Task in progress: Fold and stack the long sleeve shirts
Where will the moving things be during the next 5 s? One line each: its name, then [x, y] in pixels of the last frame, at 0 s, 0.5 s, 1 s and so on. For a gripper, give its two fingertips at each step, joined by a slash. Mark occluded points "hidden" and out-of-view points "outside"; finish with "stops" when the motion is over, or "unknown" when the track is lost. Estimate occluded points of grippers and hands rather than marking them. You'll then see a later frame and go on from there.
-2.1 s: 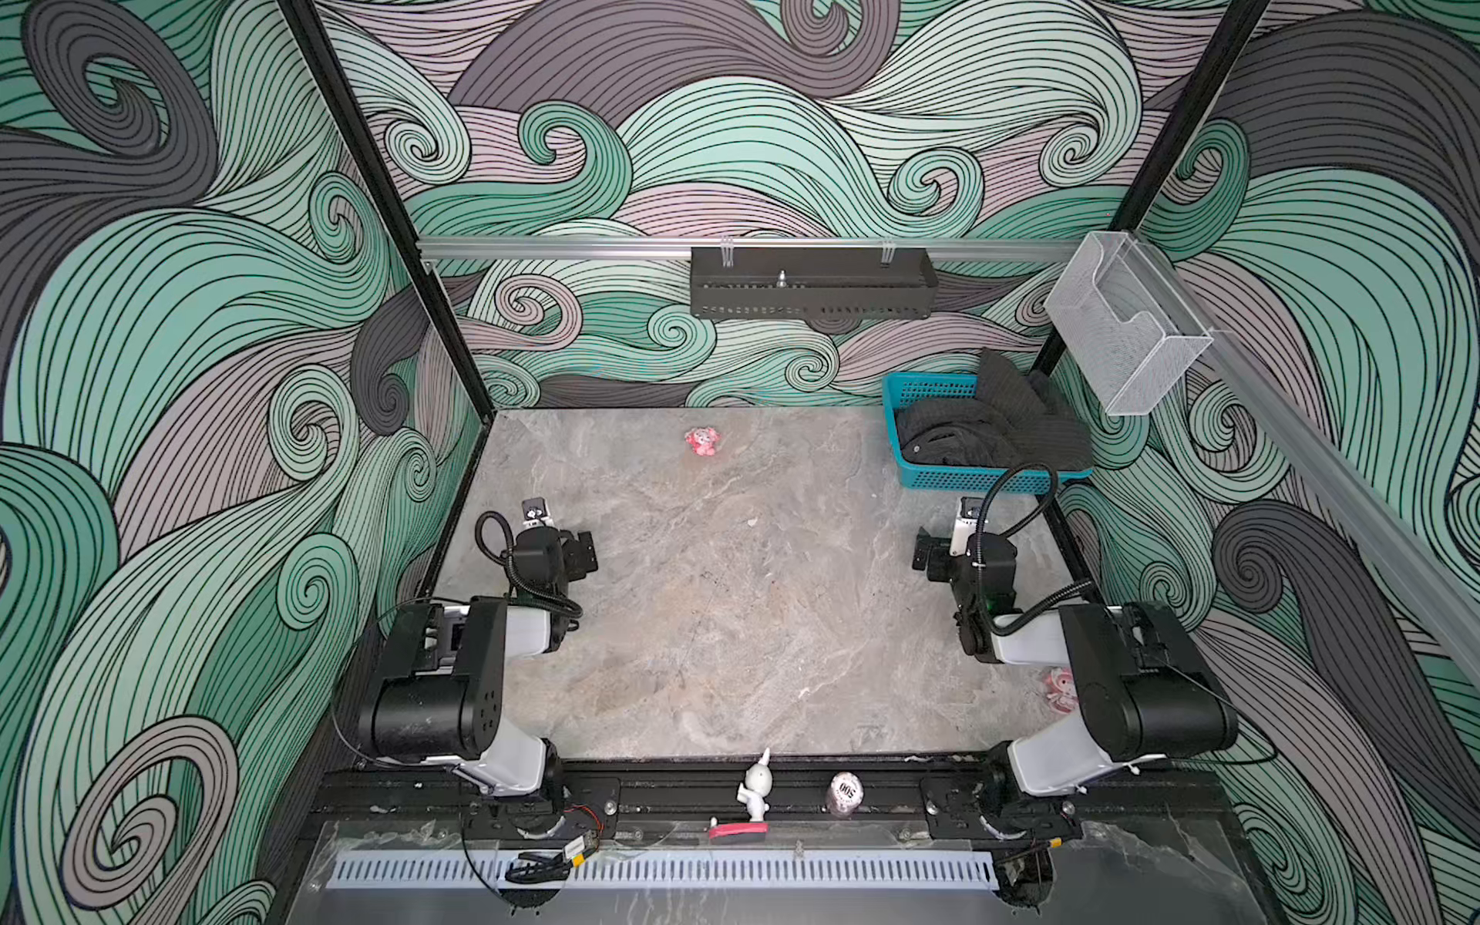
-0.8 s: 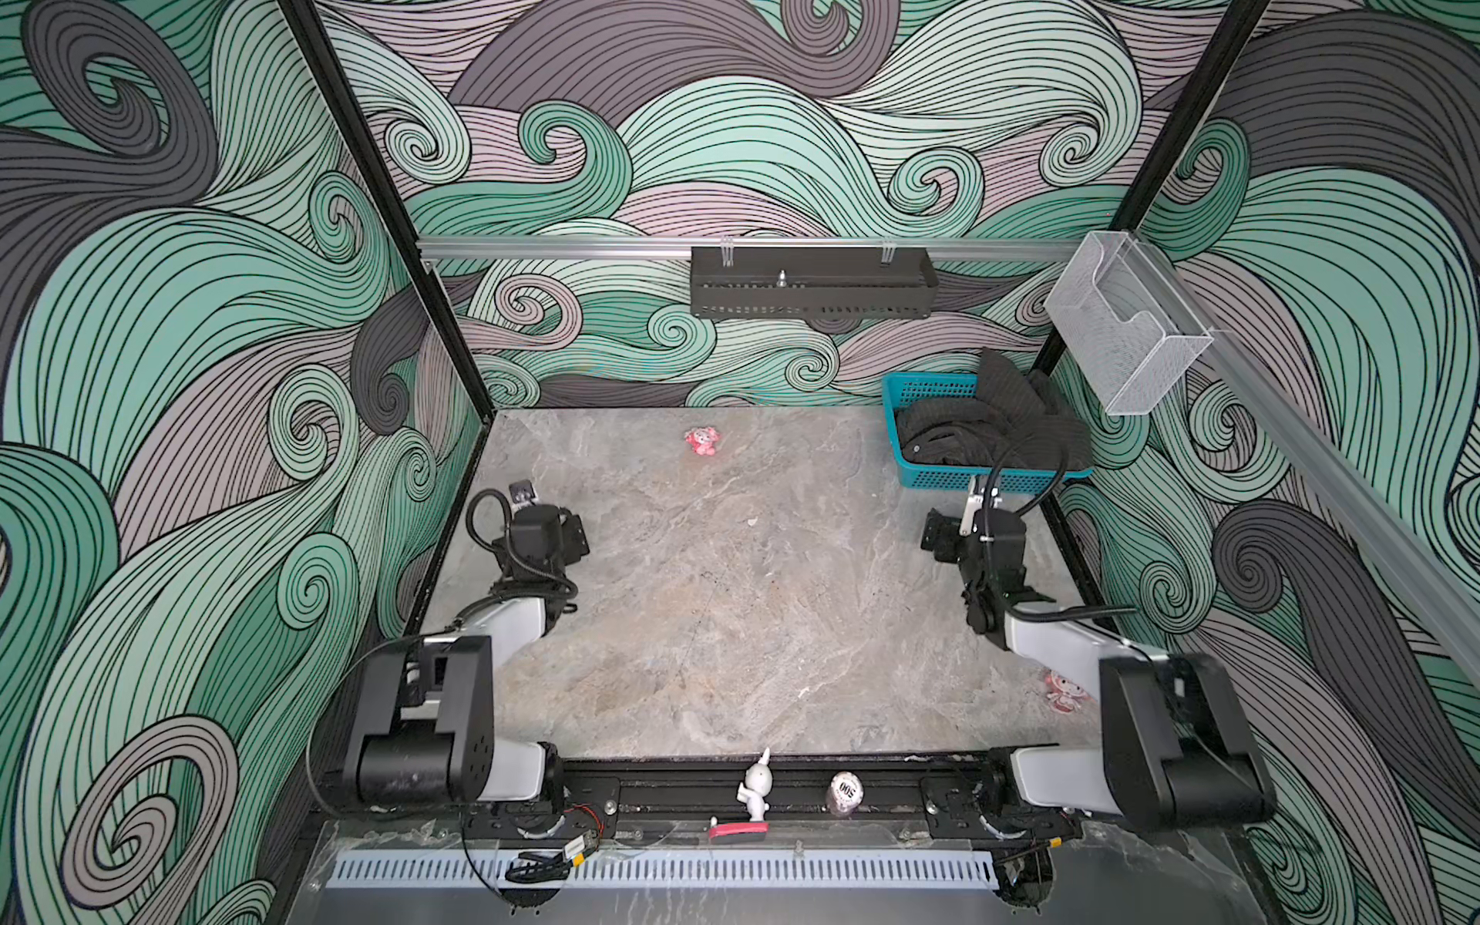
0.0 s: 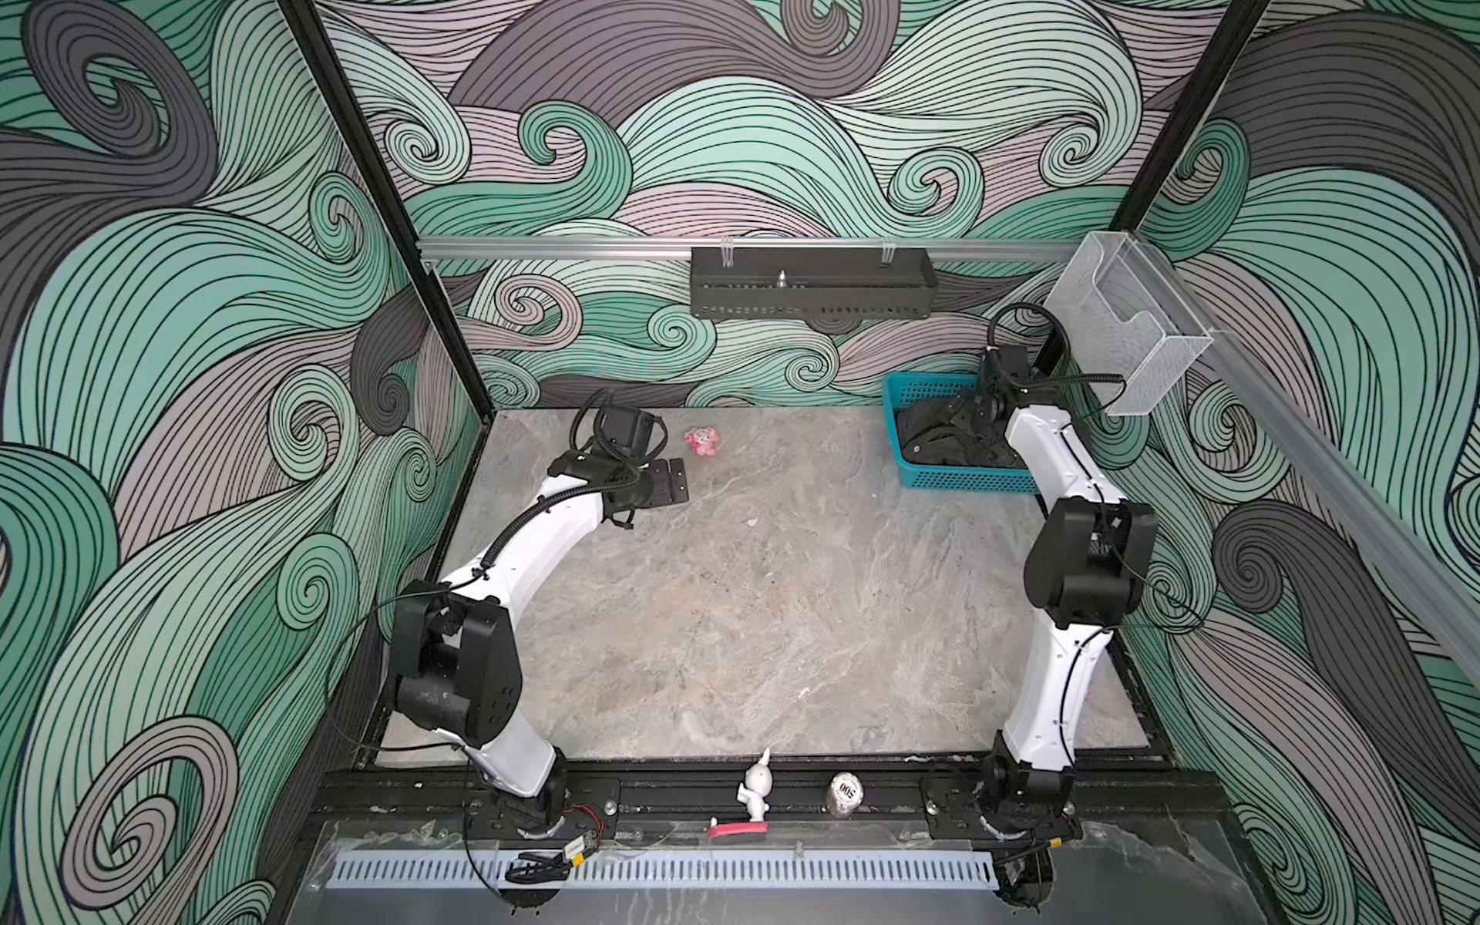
dark pinstriped long sleeve shirt: [997, 421] [997, 421] [992, 421] [931, 387] [836, 432] [787, 548] [793, 581] [795, 578] [795, 583] [798, 605] [803, 607]
robot's left gripper: [627, 494]/[680, 484] [631, 496]/[684, 484] [629, 496]/[683, 484] [599, 500]/[657, 488] [567, 522]/[629, 509] [557, 543]/[620, 530] [578, 596]/[637, 583] [536, 600]/[598, 580] [521, 607]/[585, 586] [580, 576]/[635, 580] [653, 560]/[693, 601]
robot's right gripper: [956, 415]/[999, 446] [946, 413]/[985, 443] [952, 428]/[953, 428] [988, 260]/[990, 262] [819, 364]/[822, 365] [766, 526]/[798, 530] [785, 560]/[829, 541] [717, 712]/[726, 662] [728, 655]/[729, 651] [777, 531]/[778, 529] [795, 516]/[795, 514]

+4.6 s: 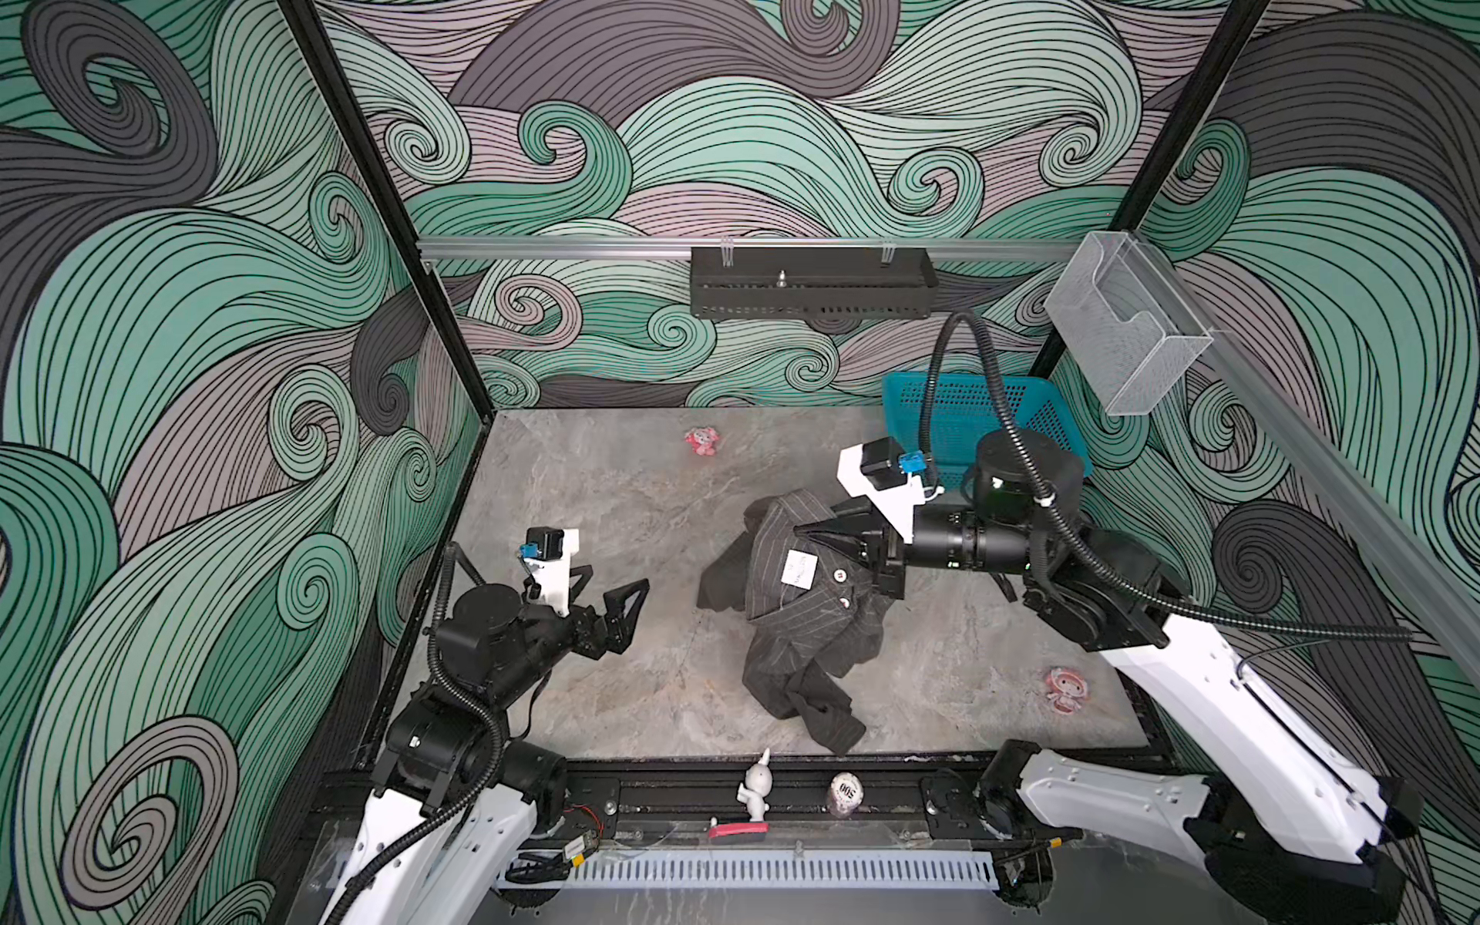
dark pinstriped long sleeve shirt: [800, 608] [803, 607] [805, 604] [806, 601] [807, 597] [796, 600] [783, 604] [770, 605] [756, 602] [735, 589] [653, 552]
robot's left gripper: [597, 569]/[648, 582] [664, 558]/[701, 601] [703, 547]/[743, 586] [707, 502]/[751, 547] [764, 560]/[767, 567] [736, 539]/[737, 540] [680, 505]/[680, 505] [662, 507]/[663, 507] [643, 501]/[644, 501] [635, 494]/[636, 494] [569, 408]/[570, 408]
robot's right gripper: [792, 527]/[793, 525] [794, 515]/[794, 513] [786, 506]/[786, 505] [791, 513]/[791, 511] [802, 501]/[801, 500] [808, 477]/[816, 459] [832, 541]/[857, 534] [740, 660]/[786, 636] [713, 654]/[768, 629] [753, 626]/[769, 621] [796, 560]/[796, 560]

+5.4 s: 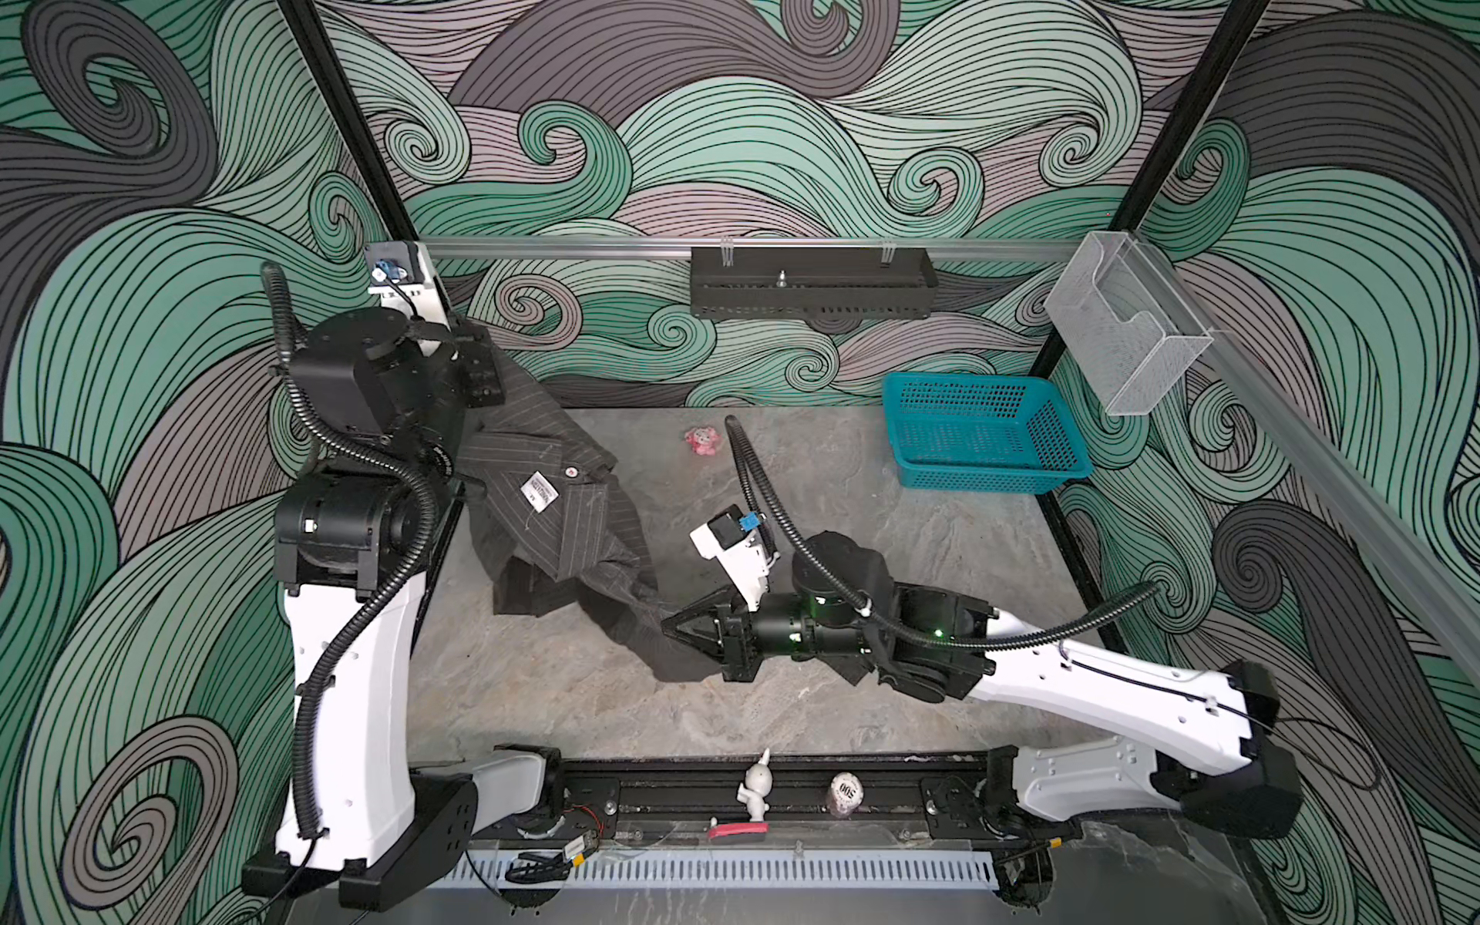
dark pinstriped long sleeve shirt: [555, 513] [647, 547] [740, 580] [752, 582] [754, 583] [754, 583] [755, 581] [756, 579] [754, 569] [745, 592] [739, 597]
robot's left gripper: [456, 321]/[457, 321] [668, 365]/[669, 365] [782, 394]/[783, 394] [771, 397]/[808, 413] [588, 445]/[627, 435] [592, 594]/[622, 575] [602, 621]/[626, 605] [610, 613]/[611, 613] [607, 610]/[608, 610] [602, 712]/[603, 712] [589, 669]/[625, 647]
robot's right gripper: [664, 623]/[665, 623] [837, 583]/[838, 583] [908, 631]/[909, 631] [914, 631]/[925, 641] [890, 571]/[923, 585] [821, 588]/[845, 594] [825, 582]/[848, 589] [825, 581]/[847, 588] [825, 568]/[842, 574] [834, 588]/[855, 595] [835, 595]/[859, 602]

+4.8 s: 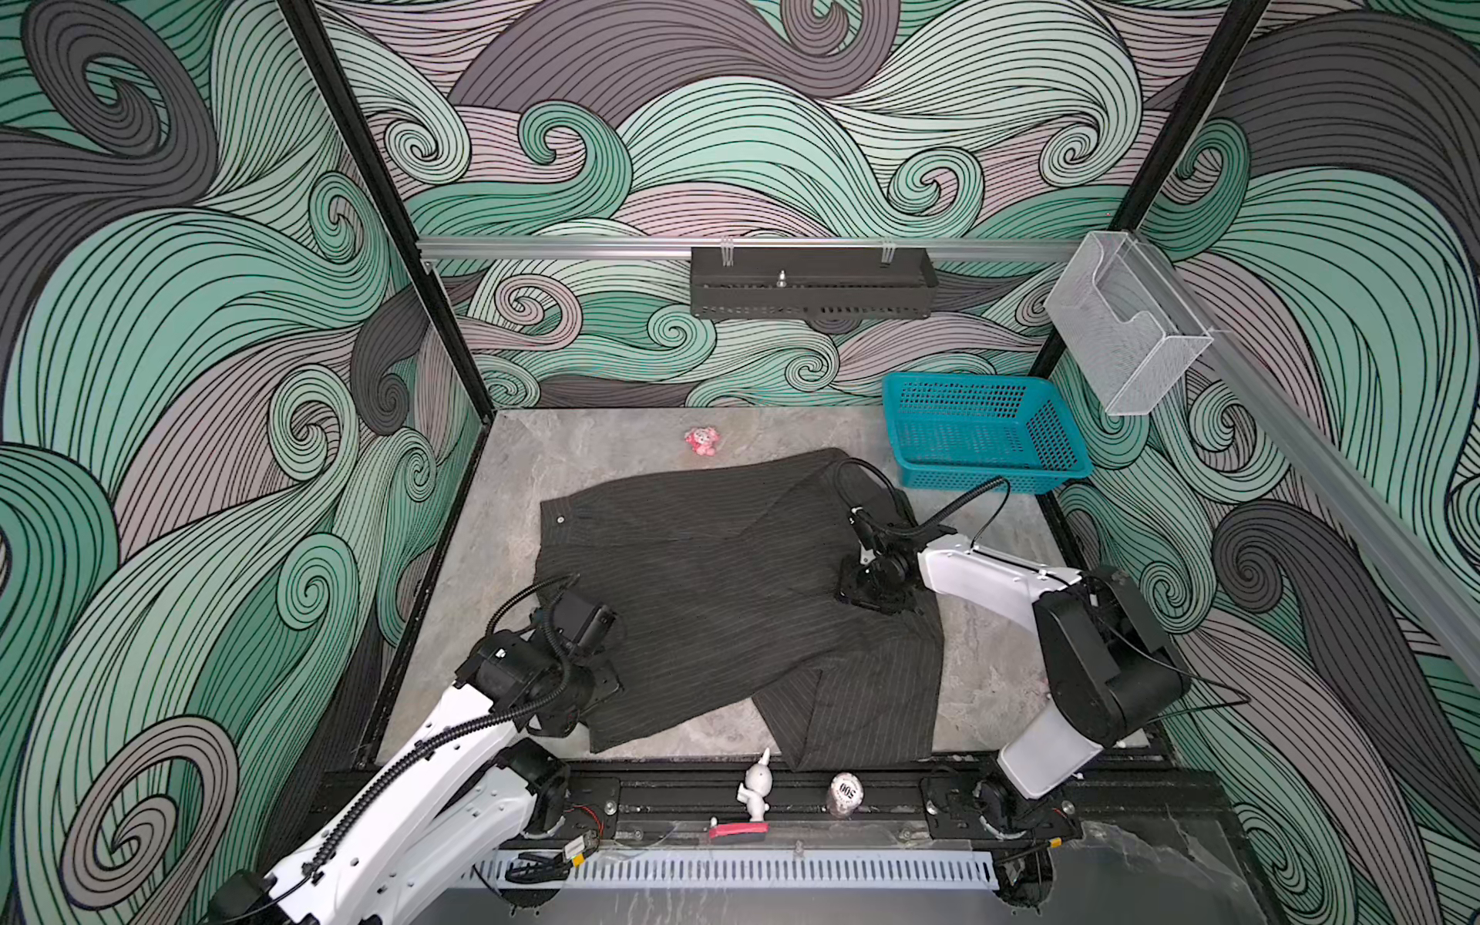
robot's left gripper: [582, 705]/[614, 684] [599, 643]/[625, 625] [585, 522]/[616, 500] [570, 547]/[599, 525] [579, 542]/[594, 529] [577, 486]/[578, 486] [568, 338]/[568, 338] [599, 378]/[599, 378] [593, 403]/[616, 381] [599, 576]/[618, 559] [602, 559]/[619, 545]
robot's right gripper: [837, 595]/[862, 603] [829, 579]/[851, 585] [838, 589]/[862, 596] [819, 583]/[848, 588] [819, 592]/[844, 596] [825, 595]/[841, 597] [835, 606]/[836, 607] [860, 657]/[861, 657] [839, 637]/[859, 638] [826, 581]/[843, 584] [816, 537]/[831, 542]

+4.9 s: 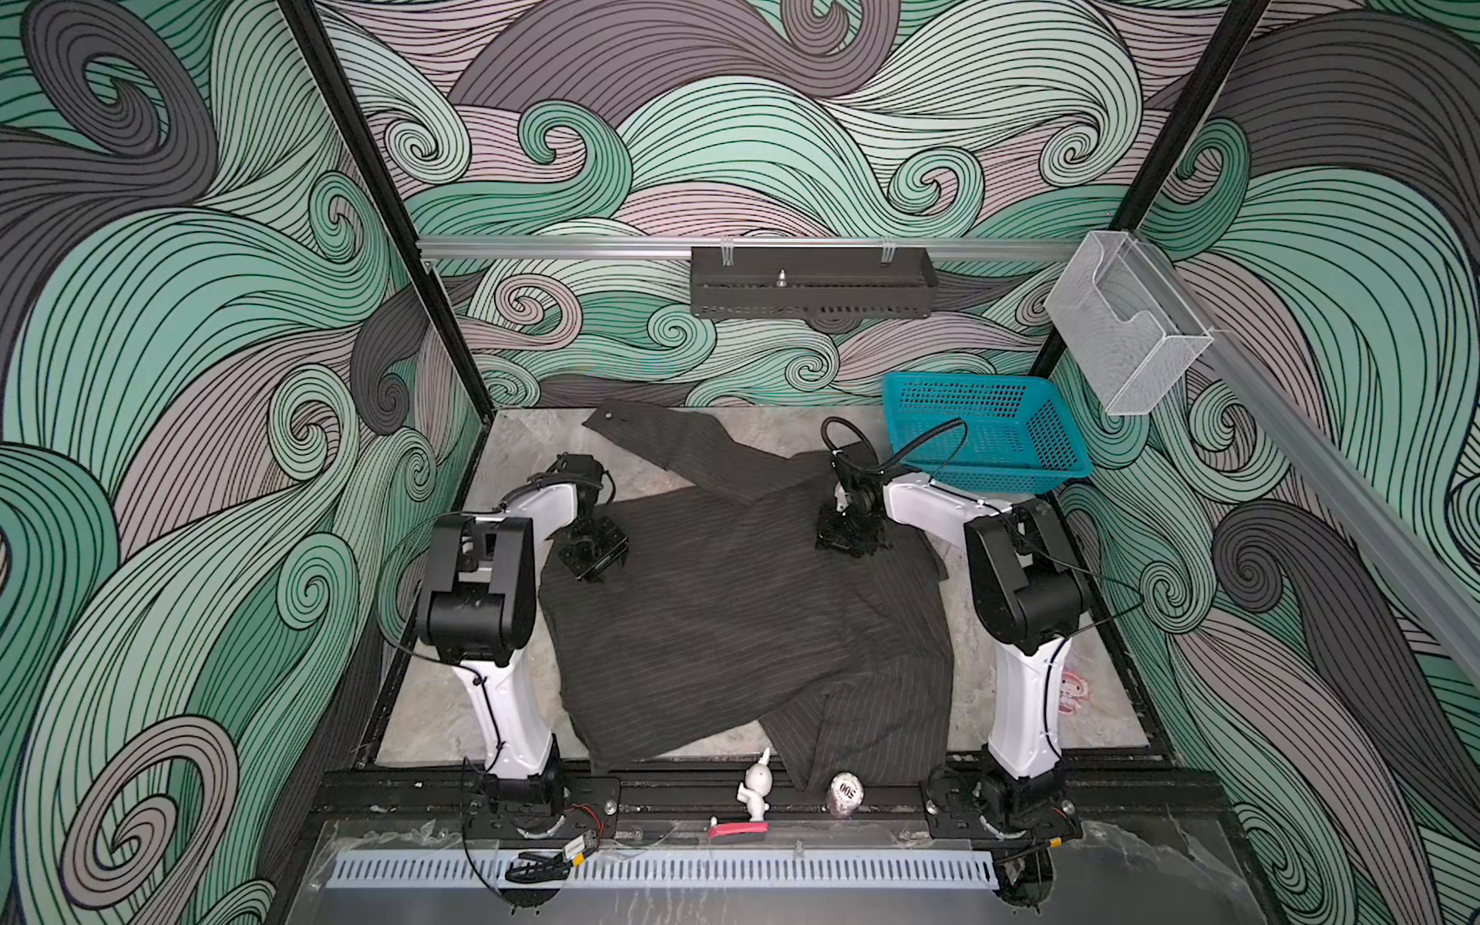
dark pinstriped long sleeve shirt: [747, 597] [737, 564] [733, 548] [733, 548] [733, 548] [733, 548] [733, 548] [734, 553] [738, 564] stops
robot's left gripper: [602, 581]/[619, 566] [598, 500]/[618, 484] [569, 507]/[598, 482] [583, 617]/[609, 589] [582, 642]/[611, 611] [568, 660]/[606, 619] [578, 663]/[608, 628] [575, 644]/[606, 607] [568, 638]/[600, 600] [581, 626]/[601, 601] [583, 622]/[601, 600]
robot's right gripper: [818, 547]/[834, 552] [805, 501]/[822, 508] [783, 517]/[819, 516] [742, 669]/[772, 651] [728, 678]/[760, 660] [747, 658]/[748, 657] [757, 649]/[758, 648] [781, 680]/[781, 679] [736, 749]/[729, 689] [833, 592]/[859, 590] [861, 598]/[886, 603]

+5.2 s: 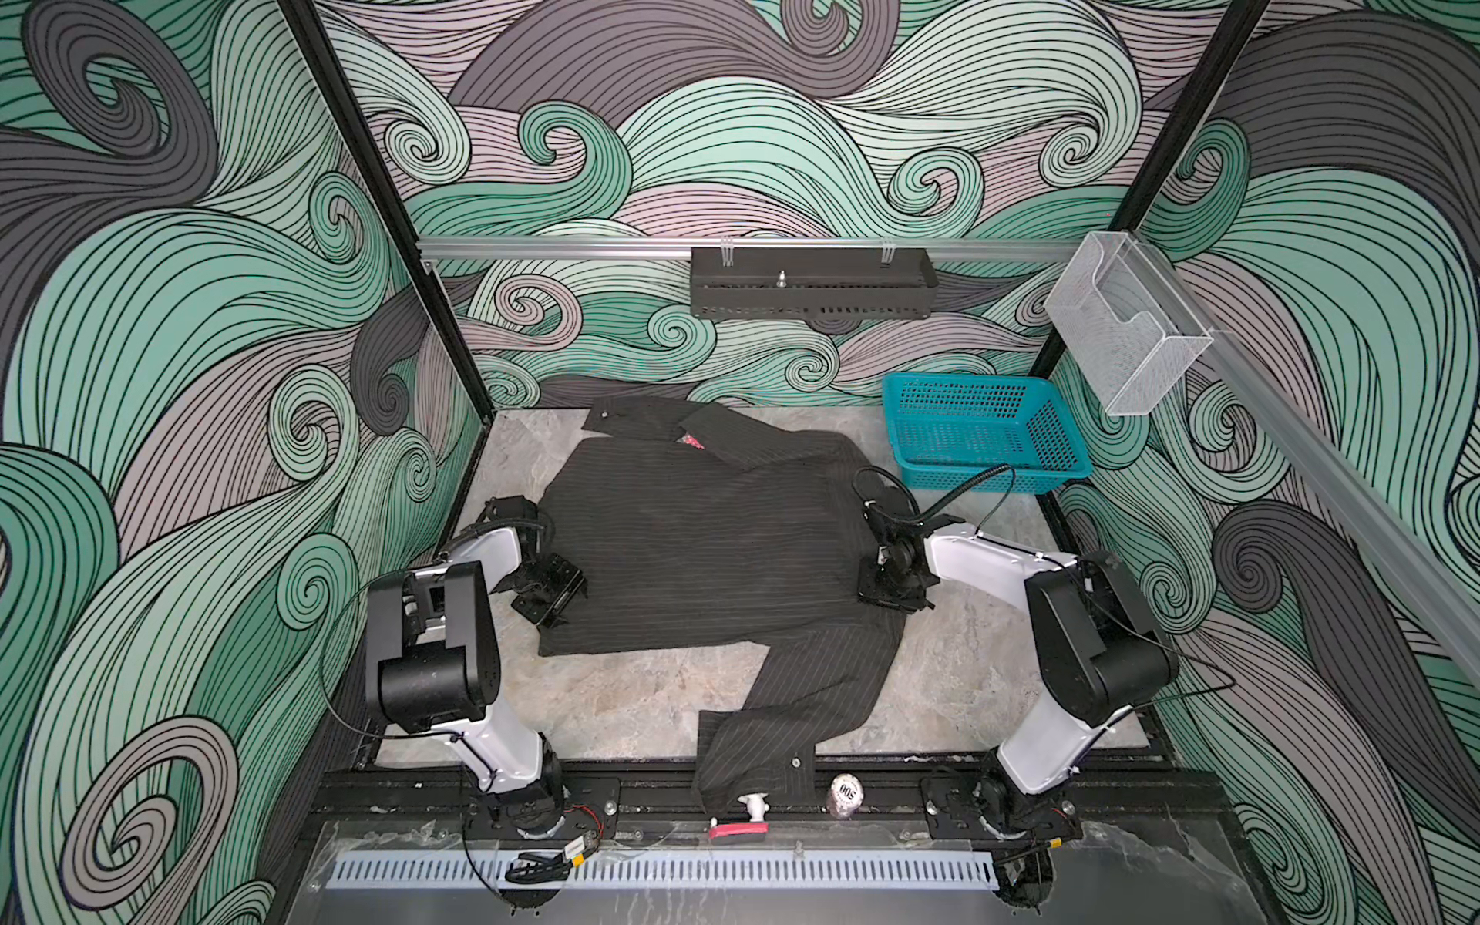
robot's left gripper: [566, 621]/[583, 598] [549, 604]/[574, 569] [575, 552]/[598, 524] [572, 569]/[596, 540] [544, 547]/[575, 507] [558, 679]/[584, 629] [555, 699]/[567, 664] [558, 673]/[558, 673] [560, 663]/[560, 662] [563, 661]/[564, 660] [556, 644]/[556, 643]
robot's right gripper: [863, 601]/[888, 607] [872, 606]/[902, 613] [847, 549]/[866, 554] [864, 574]/[882, 580] [883, 546]/[911, 558] [908, 612]/[935, 630] [900, 620]/[926, 638] [894, 622]/[920, 642] [861, 684]/[892, 703] [828, 720]/[861, 739] [829, 670]/[829, 670]

